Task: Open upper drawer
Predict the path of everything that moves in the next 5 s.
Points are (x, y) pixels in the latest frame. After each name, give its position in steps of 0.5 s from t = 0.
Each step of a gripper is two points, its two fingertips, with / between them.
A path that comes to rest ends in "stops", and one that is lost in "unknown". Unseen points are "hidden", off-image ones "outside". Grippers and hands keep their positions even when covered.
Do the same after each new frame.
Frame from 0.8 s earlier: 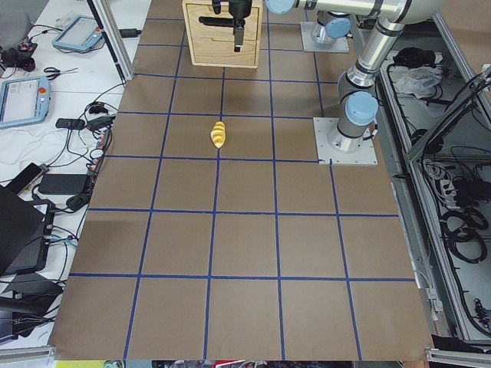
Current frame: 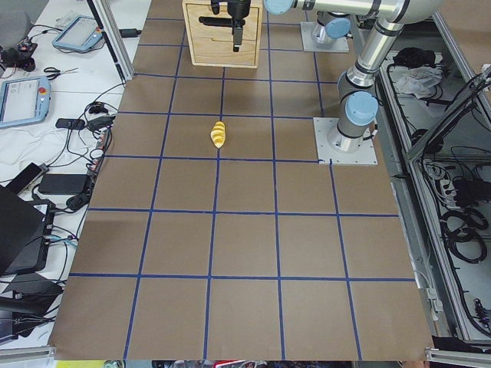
wooden drawer with black handle: (222, 19) (222, 19) (222, 19) (222, 19) (222, 19) (222, 19) (222, 20) (221, 29) (220, 37) (219, 42) (219, 42)
black robot gripper: (236, 51)/(237, 46) (230, 48)/(231, 43) (224, 44)/(225, 39) (222, 41)/(222, 37) (221, 43)/(222, 38) (218, 50)/(219, 45) (214, 56)/(215, 51) (212, 64)/(213, 59) (210, 72)/(210, 66) (215, 72)/(216, 66) (234, 58)/(235, 52)

